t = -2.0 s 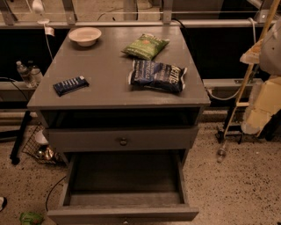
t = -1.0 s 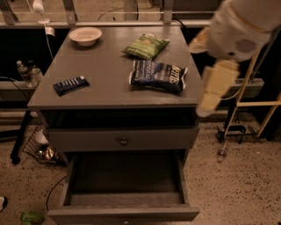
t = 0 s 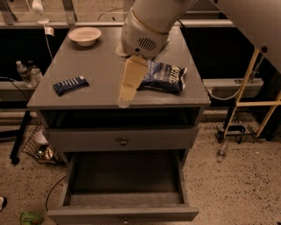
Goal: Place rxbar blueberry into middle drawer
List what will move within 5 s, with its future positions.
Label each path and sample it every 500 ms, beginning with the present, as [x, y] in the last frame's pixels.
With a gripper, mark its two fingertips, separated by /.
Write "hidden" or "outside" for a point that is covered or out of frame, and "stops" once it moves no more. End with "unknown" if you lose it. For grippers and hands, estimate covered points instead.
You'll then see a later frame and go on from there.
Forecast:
robot gripper: [123, 105]/[118, 52] [117, 98]/[111, 52] [111, 92]/[105, 52] [104, 88]/[99, 53] [95, 90]/[91, 58] [85, 92]/[83, 62] [79, 94]/[76, 63] [79, 95]/[76, 64] [79, 95]/[77, 71] [78, 94]/[76, 74] [77, 91]/[75, 79]

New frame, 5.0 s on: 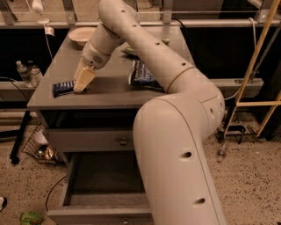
blue rxbar blueberry bar: [69, 87] [77, 82] [84, 76] [91, 86] [95, 101] [100, 118] [109, 139] [117, 153] [120, 159] [122, 163] [127, 171]
robot gripper: [77, 91]/[75, 79] [85, 85]/[83, 73] [92, 80]/[91, 66] [101, 89]/[99, 74] [105, 104]/[103, 89] [109, 121]/[108, 106] [117, 142]/[117, 127] [124, 158]/[125, 143] [126, 164]/[128, 149] [129, 169]/[130, 155] [133, 177]/[136, 163]

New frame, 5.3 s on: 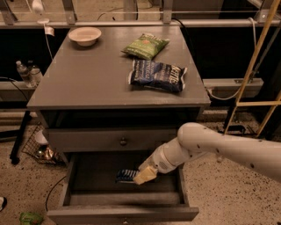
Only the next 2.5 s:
blue rxbar blueberry bar: [130, 177] [133, 180] [133, 181] [133, 181] [134, 180] [139, 193]
robot gripper: [137, 182]/[139, 169] [137, 185]/[141, 173] [137, 186]/[140, 175] [136, 185]/[140, 174] [137, 183]/[141, 173] [137, 191]/[142, 176]

